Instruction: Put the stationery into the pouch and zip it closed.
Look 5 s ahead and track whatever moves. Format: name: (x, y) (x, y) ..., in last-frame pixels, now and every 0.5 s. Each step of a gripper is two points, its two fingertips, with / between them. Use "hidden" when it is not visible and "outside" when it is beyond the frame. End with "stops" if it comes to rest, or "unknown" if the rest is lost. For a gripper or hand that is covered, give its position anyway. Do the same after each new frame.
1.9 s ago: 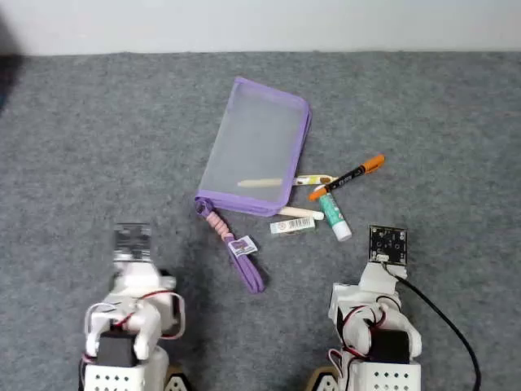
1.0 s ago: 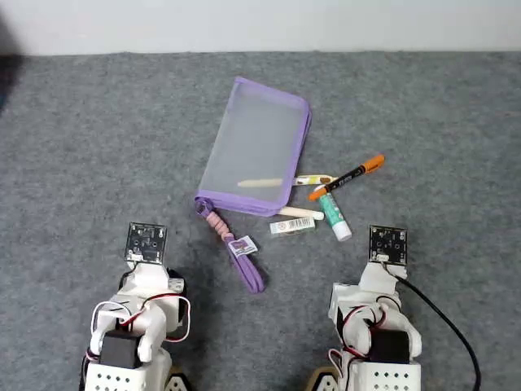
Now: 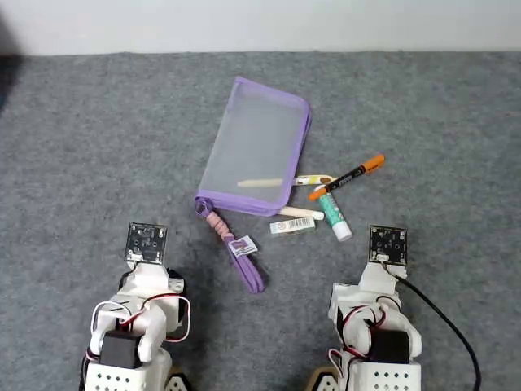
purple mesh zipper pouch: (255, 147) (255, 147) (255, 147) (255, 147) (255, 147) (255, 147) (255, 147) (254, 147) (255, 149) (257, 154) (260, 158)
right gripper: (357, 288)/(362, 288) (338, 281)/(346, 280) (313, 267)/(324, 263) (279, 241)/(292, 233) (244, 216)/(261, 203) (223, 212)/(241, 198) (209, 223)/(228, 210) (211, 223)/(222, 215) (215, 220)/(221, 215) (221, 218)/(228, 213) (229, 217)/(235, 212)

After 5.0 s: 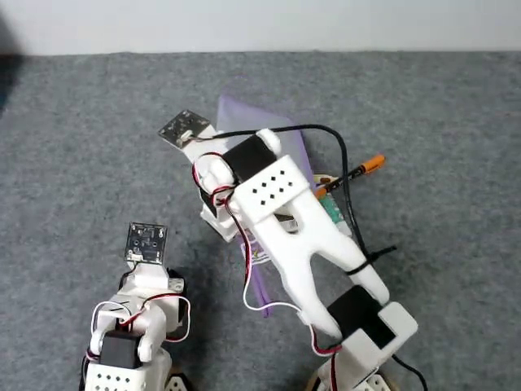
purple mesh zipper pouch: (260, 158) (262, 161) (267, 167) (274, 171) (275, 172) (276, 172) (278, 171) (281, 169) stops
left gripper: (164, 269)/(159, 268) (164, 269)/(159, 268) (152, 243)/(147, 243) (145, 223)/(140, 223) (163, 217)/(153, 216) (209, 209)/(177, 205) (228, 204)/(186, 199) (237, 209)/(195, 202) (245, 208)/(204, 198) (244, 203)/(204, 194) (239, 202)/(196, 196)
right gripper: (229, 217)/(235, 212) (234, 212)/(241, 207) (244, 221)/(251, 217) (253, 229)/(259, 224) (254, 231)/(260, 226) (254, 231)/(260, 226) (254, 230)/(260, 225) (261, 224)/(268, 219) (267, 220)/(273, 215) (265, 219)/(272, 214) (260, 215)/(267, 211)

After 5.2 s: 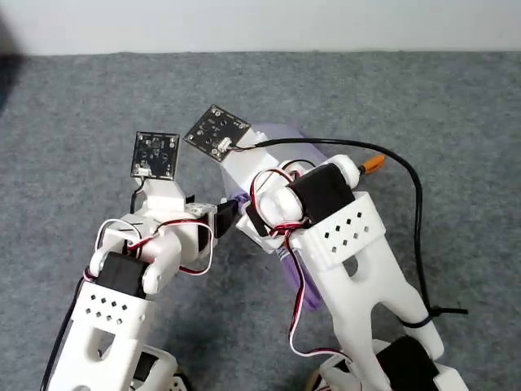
purple mesh zipper pouch: (281, 169) (280, 168) (279, 166) (273, 170) (268, 174) (267, 176) (276, 175) (289, 173) (294, 171) (292, 195) (283, 213)
orange and black marker: (347, 178) (347, 178) (347, 179) (361, 192) (371, 201) hidden (371, 201) stops
left gripper: (237, 202)/(193, 196) (234, 195)/(198, 190) (230, 187)/(203, 183) (214, 192)/(199, 191) (202, 198)/(195, 198) (201, 200)/(194, 200) (215, 203)/(193, 200) (240, 204)/(197, 197) (251, 197)/(212, 191) (268, 198)/(229, 188) (233, 198)/(204, 191)
right gripper: (258, 214)/(265, 209) (256, 215)/(263, 209) (254, 215)/(261, 209) (257, 215)/(263, 209) (281, 208)/(287, 202) (330, 195)/(335, 188) (355, 191)/(359, 184) (351, 192)/(359, 183) (340, 196)/(357, 181) (339, 198)/(358, 181) (331, 222)/(350, 205)

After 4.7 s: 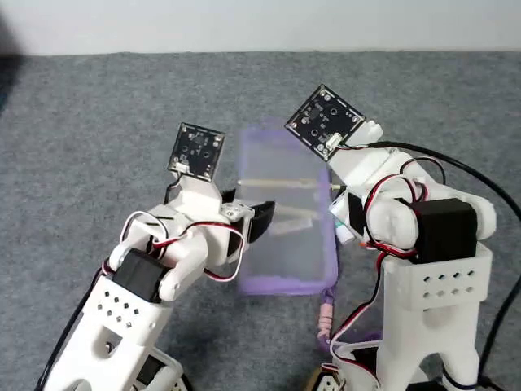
purple mesh zipper pouch: (287, 211) (280, 215) (274, 218) (274, 218) (273, 216) (269, 204) (265, 192) (261, 179) (255, 173) stops
left gripper: (274, 202)/(235, 190) (205, 196)/(183, 192) (147, 191)/(139, 194) (133, 191)/(126, 194) (133, 191)/(126, 194) (133, 191)/(126, 194) (180, 205)/(156, 203) (239, 223)/(193, 215) (247, 221)/(192, 214) (230, 206)/(171, 201) (223, 193)/(164, 190)
right gripper: (339, 199)/(357, 181) (326, 237)/(345, 222) (315, 274)/(335, 261) (318, 303)/(335, 293) (324, 299)/(331, 295) (319, 273)/(326, 268) (312, 242)/(319, 237) (305, 210)/(311, 204) (301, 199)/(308, 193) stops

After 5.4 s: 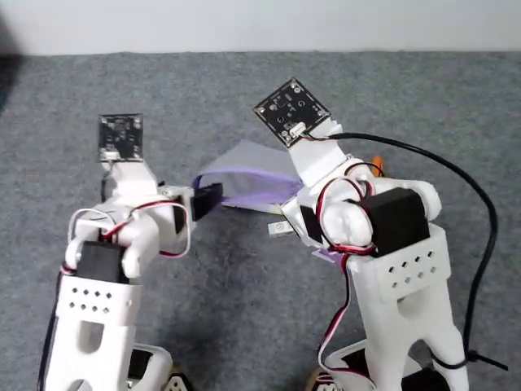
purple mesh zipper pouch: (252, 176) (250, 181) (226, 191) (208, 200) (198, 207) (189, 213) stops
green and white glue stick: hidden hidden hidden hidden hidden (335, 217) (333, 217) (332, 217) (327, 220) (307, 233) (274, 231)
left gripper: (221, 185)/(163, 183) (210, 182)/(180, 178) (181, 190)/(164, 188) (160, 199)/(152, 198) (151, 209)/(144, 208) (143, 218)/(136, 217) stops
right gripper: (306, 201)/(313, 195) (313, 203)/(319, 197) (311, 202)/(318, 196) (314, 199)/(324, 192) (325, 192)/(342, 183) (335, 184)/(360, 173) (330, 195)/(351, 186) (324, 206)/(342, 198) (316, 215)/(332, 208) (294, 216)/(318, 209) (260, 204)/(291, 198)

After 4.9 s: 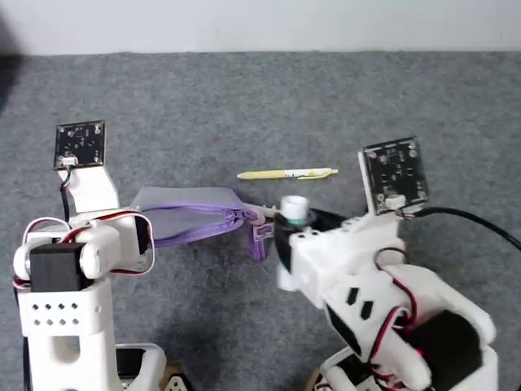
purple mesh zipper pouch: (189, 213) (188, 206) (191, 190) (191, 190) (191, 190) (192, 193) (194, 196) (194, 192) stops
green and white glue stick: (291, 244) (212, 186) (170, 156) (165, 161) (169, 166) (167, 170) (163, 176) (160, 173) (173, 191) stops
left gripper: (143, 217)/(136, 215) (142, 202)/(135, 201) (142, 178)/(136, 177) stops
right gripper: (277, 216)/(308, 210) (197, 161)/(230, 153) (149, 141)/(182, 129) (148, 149)/(174, 138) (167, 159)/(182, 153) (180, 178)/(191, 174) (193, 201)/(203, 196) (164, 207)/(173, 202) (160, 208)/(169, 203) (267, 205)/(274, 200) (327, 193)/(341, 191)

